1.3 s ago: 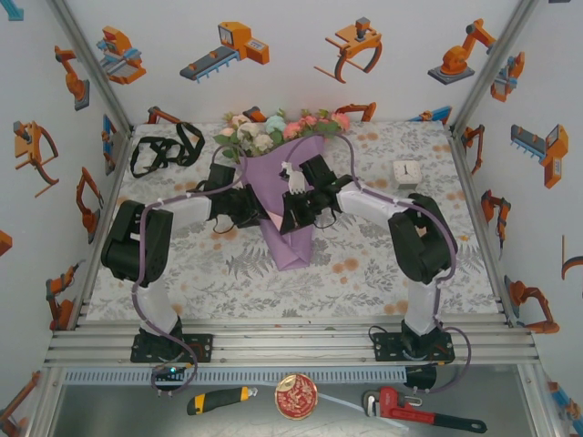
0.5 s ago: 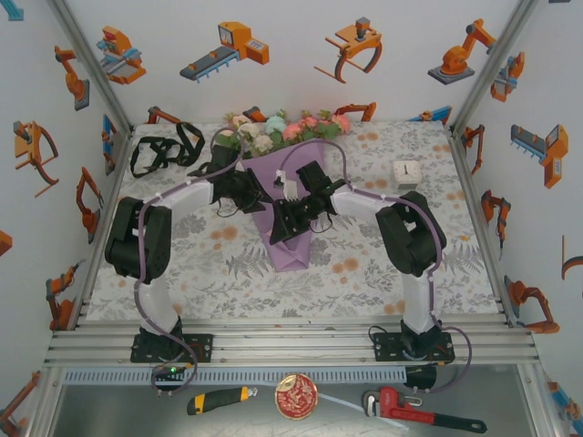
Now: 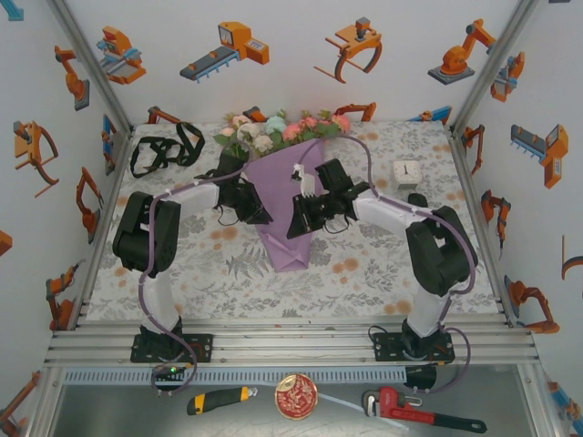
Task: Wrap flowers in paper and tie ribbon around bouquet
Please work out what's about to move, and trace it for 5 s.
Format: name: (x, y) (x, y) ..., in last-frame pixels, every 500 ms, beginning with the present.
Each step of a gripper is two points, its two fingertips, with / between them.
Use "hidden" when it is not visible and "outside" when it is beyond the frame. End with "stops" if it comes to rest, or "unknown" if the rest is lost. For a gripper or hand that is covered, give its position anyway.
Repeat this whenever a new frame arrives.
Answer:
robot's left gripper: (263, 212)/(268, 209) (271, 213)/(276, 210) (269, 235)/(274, 233) (268, 236)/(272, 234) (265, 234)/(270, 232) (263, 233)/(267, 231) (260, 231)/(268, 228) (259, 206)/(268, 202) (236, 187)/(246, 180) (162, 151)/(170, 140) (157, 144)/(165, 133)
robot's right gripper: (284, 223)/(286, 223) (281, 247)/(283, 246) (292, 234)/(294, 233) (299, 241)/(301, 241) (304, 206)/(306, 207) (316, 167)/(319, 169) (323, 140)/(326, 143) (323, 159)/(327, 161) (282, 217)/(287, 216) (283, 185)/(290, 183) (299, 165)/(313, 163)

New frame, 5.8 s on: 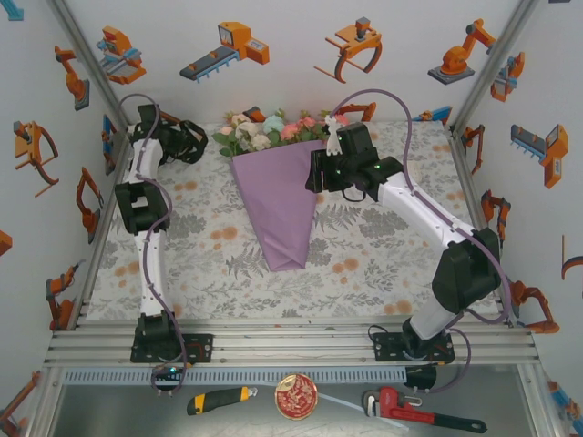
black ribbon with gold lettering: (175, 147) (181, 143) (189, 144) (191, 136) (209, 158) (243, 203) (278, 252) (287, 260) (288, 259) (284, 256) (263, 247)
robot's left gripper: (180, 140)/(182, 136) (190, 139)/(190, 139) (196, 81)/(196, 81) (170, 37)/(170, 37) (194, 39)/(194, 39) (345, 151)/(356, 156) (256, 172)/(283, 168) (194, 263)/(215, 248) (215, 271)/(231, 261) (222, 259)/(222, 259) (168, 243)/(168, 243)
robot's right gripper: (308, 171)/(323, 169) (309, 161)/(324, 159) (247, 153)/(263, 132) (198, 148)/(202, 142) (199, 168)/(199, 168) (317, 219)/(317, 219) (367, 218)/(370, 220) (360, 237)/(382, 241) (326, 246)/(342, 244) (333, 252)/(333, 252) (417, 225)/(417, 225)

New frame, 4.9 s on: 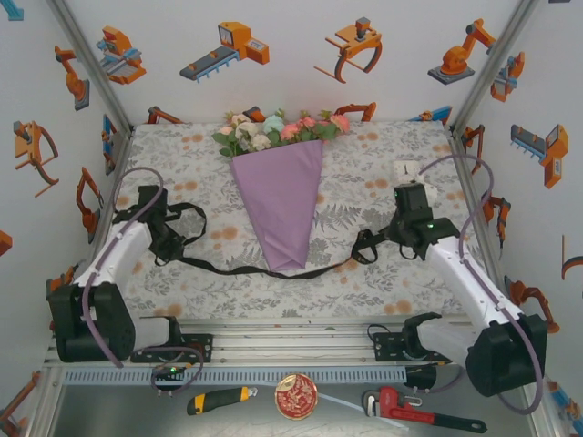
flower bouquet in purple paper: (280, 183) (280, 183) (280, 183) (280, 183) (280, 183) (280, 183) (280, 183) (280, 182) (282, 183) (282, 195) (282, 202)
black ribbon with gold lettering: (262, 248) (268, 245) (273, 243) (267, 243) stops
robot's left gripper: (169, 247)/(169, 247) (185, 245)/(185, 245) (160, 234)/(160, 234) (119, 209)/(119, 209) (118, 188)/(118, 188) (142, 194)/(156, 174) (226, 212)/(246, 197) (249, 220)/(257, 213) (251, 214)/(251, 214) (247, 233)/(247, 233) (233, 231)/(248, 220)
robot's right gripper: (400, 221)/(400, 221) (489, 209)/(489, 209) (460, 202)/(460, 202) (448, 224)/(448, 224) (427, 219)/(428, 219) (397, 188)/(412, 200) (317, 206)/(332, 214) (307, 211)/(314, 216) (306, 210)/(306, 210) (303, 232)/(307, 233) (328, 214)/(343, 220)

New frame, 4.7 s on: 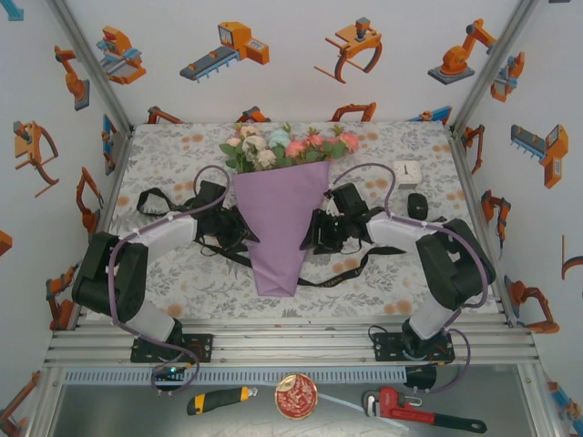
black ribbon with gold lettering: (268, 243) (268, 243) (268, 243) (266, 241) (263, 239) (258, 238) (251, 235) (244, 233) (245, 231) (246, 226) (247, 222)
robot's left gripper: (241, 238)/(251, 229) (222, 225)/(237, 212) (172, 233)/(184, 215) (152, 237)/(169, 215) (131, 198)/(143, 182) (147, 194)/(153, 183) (150, 177)/(151, 176) (158, 192)/(167, 182) (161, 189)/(170, 182) (162, 182)/(162, 182) (153, 190)/(153, 190)
robot's right gripper: (304, 235)/(316, 239) (363, 207)/(379, 216) (412, 233)/(428, 246) (421, 218)/(421, 218) (407, 195)/(407, 195) (401, 200)/(401, 200) (365, 185)/(365, 185) (343, 171)/(343, 171) (346, 171)/(346, 171) (332, 164)/(332, 164) (332, 142)/(332, 142)

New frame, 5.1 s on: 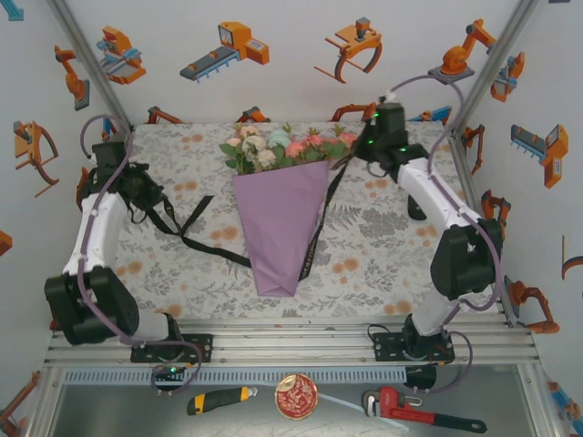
black ribbon with gold lettering: (247, 221) (249, 214) (253, 206) (251, 205) (241, 218) (245, 225) (253, 218) (265, 221) stops
robot's left gripper: (153, 186)/(153, 186) (150, 161)/(150, 161) (138, 151)/(138, 151) (146, 152)/(146, 152) (163, 194)/(163, 194) (179, 203)/(179, 203) (281, 165)/(285, 165) (254, 163)/(272, 165) (216, 188)/(235, 185) (217, 190)/(236, 187) (226, 191)/(245, 189)
robot's right gripper: (360, 135)/(360, 135) (385, 132)/(385, 132) (400, 136)/(400, 136) (388, 130)/(388, 130) (226, 164)/(233, 162) (236, 164)/(251, 161) (325, 164)/(343, 165) (329, 171)/(347, 171) (286, 179)/(299, 176) (268, 196)/(272, 195) (267, 194)/(279, 189)

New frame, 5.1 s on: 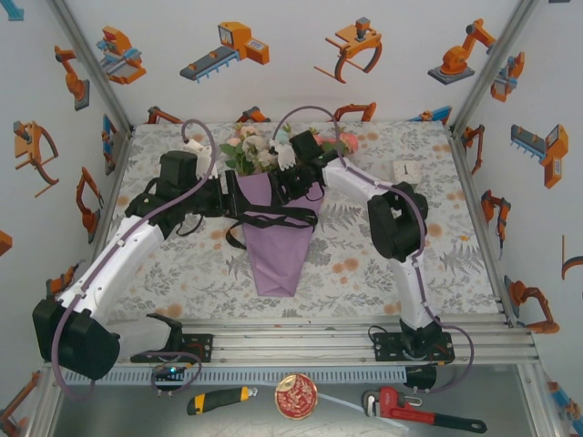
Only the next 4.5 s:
black ribbon with gold lettering: (265, 221) (264, 220) (264, 211) (265, 201) (267, 205) (268, 207) (267, 212) (265, 212) (265, 210) (262, 209)
robot's left gripper: (227, 191)/(246, 190) (226, 192)/(249, 192) (244, 192)/(262, 198) (278, 211)/(292, 220) (283, 204)/(297, 216) (292, 213)/(292, 213) (290, 205)/(290, 205) (291, 201)/(291, 201) (290, 198)/(290, 198) (285, 193)/(285, 193)
robot's right gripper: (268, 194)/(279, 189) (271, 203)/(273, 202) (279, 151)/(279, 151) (298, 121)/(298, 121) (304, 148)/(304, 148) (311, 149)/(311, 149) (291, 192)/(295, 194) (307, 176)/(318, 180) (296, 198)/(305, 199) (286, 199)/(297, 199)

